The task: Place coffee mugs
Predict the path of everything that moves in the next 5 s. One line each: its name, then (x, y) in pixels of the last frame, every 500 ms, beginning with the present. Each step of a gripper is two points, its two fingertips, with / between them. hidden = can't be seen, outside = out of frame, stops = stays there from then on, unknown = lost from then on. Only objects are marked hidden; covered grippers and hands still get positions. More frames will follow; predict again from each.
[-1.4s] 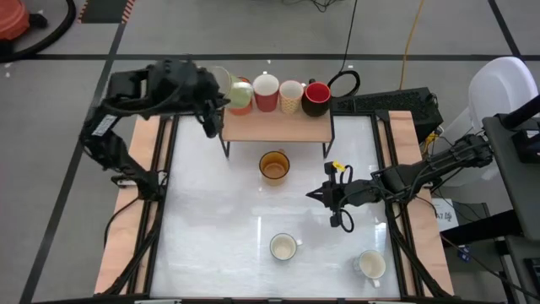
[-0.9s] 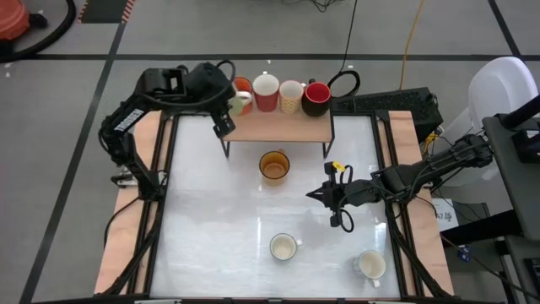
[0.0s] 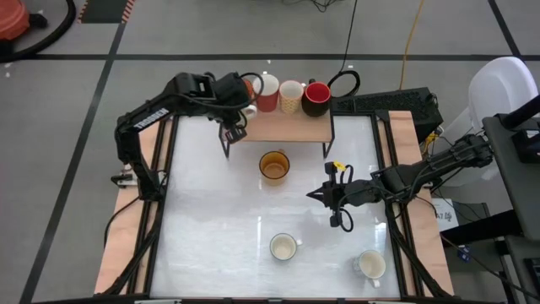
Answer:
robot's left gripper: (236, 115)/(237, 118) (237, 114)/(238, 116) (237, 116)/(239, 118) (237, 118)/(238, 120) (236, 122)/(238, 124) (234, 117)/(239, 125) (230, 113)/(235, 125) (236, 140)/(237, 154) (262, 167)/(260, 182) (273, 169)/(270, 182) (278, 171)/(276, 184)
robot's right gripper: (306, 194)/(306, 194) (306, 194)/(306, 194) (306, 194)/(306, 194) (307, 194)/(307, 194) (307, 194)/(307, 194) (307, 194)/(307, 194) (307, 194)/(307, 194) (298, 191)/(298, 191) (299, 198)/(299, 198) (311, 197)/(311, 197) (319, 195)/(319, 195)

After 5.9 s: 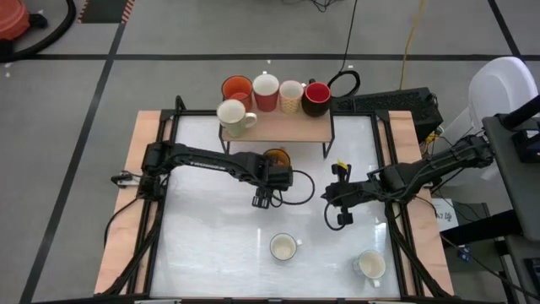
amber glass mug: (276, 165) hidden hidden (271, 168) (270, 158) (276, 143) (282, 117) (278, 101) (277, 94) (275, 103) (275, 113)
robot's left gripper: (272, 177)/(270, 188) (276, 171)/(274, 183) (266, 174)/(265, 182) (265, 178)/(265, 180) (270, 171)/(270, 173) (276, 158)/(276, 159) (282, 130)/(282, 131) (281, 118)/(281, 120) (276, 101)/(277, 103) (277, 122)/(278, 124) (276, 131)/(277, 134)

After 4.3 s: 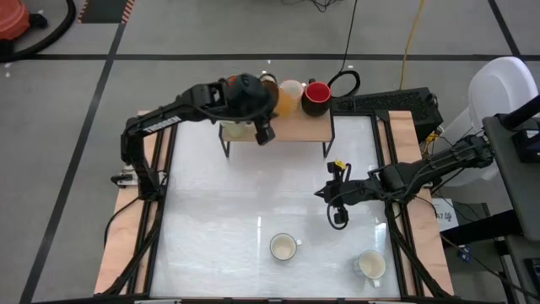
amber glass mug: (275, 99) (275, 109) (274, 120) (274, 122) stops
robot's left gripper: (274, 112)/(275, 114) (278, 130)/(278, 132) (273, 132)/(274, 135) (273, 132)/(274, 135) (272, 123)/(276, 134) (274, 123)/(279, 136) (277, 107)/(285, 126) (276, 106)/(284, 124) (255, 157)/(261, 174) (245, 180)/(250, 197) (247, 181)/(252, 197)
robot's right gripper: (314, 193)/(314, 193) (314, 193)/(314, 193) (314, 193)/(314, 193) (314, 193)/(314, 193) (313, 193)/(313, 193) (308, 192)/(308, 192) (300, 185)/(300, 185) (288, 163)/(288, 163) (284, 154)/(284, 154) (289, 140)/(289, 140) (285, 142)/(285, 142)

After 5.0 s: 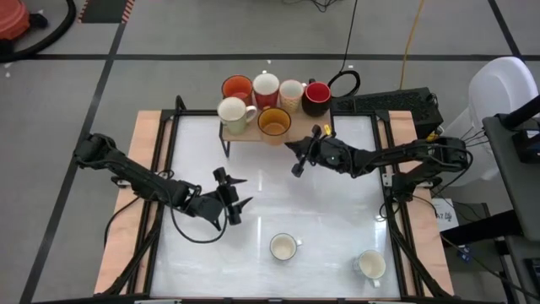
robot's left gripper: (247, 181)/(252, 197) (248, 179)/(253, 195) (247, 178)/(252, 194) (247, 178)/(252, 194) (247, 178)/(252, 194) (247, 178)/(253, 194) (248, 178)/(253, 194) (254, 186)/(257, 203) (256, 205)/(255, 219) (252, 203)/(251, 217) (250, 204)/(250, 217)
robot's right gripper: (285, 142)/(285, 142) (283, 137)/(283, 137) (285, 131)/(285, 131) (285, 128)/(285, 128) (280, 135)/(280, 135) (282, 130)/(282, 130) (282, 130)/(282, 130) (282, 130)/(282, 130) (291, 142)/(291, 142) (281, 171)/(281, 171) (288, 220)/(288, 220)

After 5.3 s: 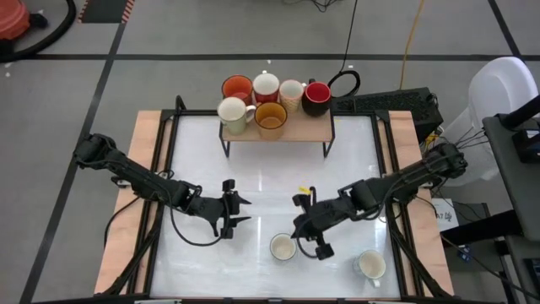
blue and white patterned mug: (283, 247) (283, 247) (283, 247) (286, 243) (288, 239) (289, 231) (288, 210) (287, 189) (283, 186) (279, 190) (279, 198)
robot's left gripper: (251, 204)/(251, 218) (251, 204)/(251, 218) (251, 204)/(251, 218) (251, 204)/(251, 218) (251, 204)/(251, 218) (251, 204)/(251, 218) (253, 198)/(254, 211) (253, 196)/(254, 210) (254, 187)/(259, 203) (256, 183)/(261, 207) (258, 182)/(263, 208)
robot's right gripper: (290, 237)/(290, 237) (295, 252)/(293, 245) (293, 263)/(289, 256) (292, 262)/(288, 255) (293, 256)/(291, 253) (293, 244)/(293, 243) (291, 213)/(291, 213) (288, 186)/(288, 185) (289, 196)/(288, 195) (287, 202)/(286, 202) (286, 202)/(286, 201)

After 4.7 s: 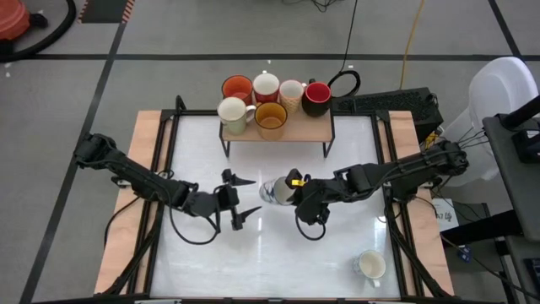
blue and white patterned mug: (278, 192) (279, 202) (284, 216) (290, 231) (291, 236) (294, 228) (293, 221) (291, 202) (300, 174) (308, 157) (307, 157)
robot's left gripper: (256, 183)/(261, 207) (260, 181)/(263, 209) (274, 202)/(265, 220) (283, 214)/(277, 225) (281, 226)/(274, 234) (283, 224)/(276, 232) (284, 229)/(278, 238) (287, 214)/(283, 224) (286, 183)/(288, 193) (289, 168)/(294, 177) (299, 165)/(305, 174)
robot's right gripper: (287, 202)/(286, 201) (287, 207)/(287, 207) (295, 228)/(294, 227) (302, 239)/(302, 238) (303, 243)/(302, 242) (303, 238)/(303, 237) (299, 232)/(299, 231) (296, 215)/(296, 215) (297, 182)/(297, 181) (306, 169)/(306, 169) (305, 170)/(305, 169)

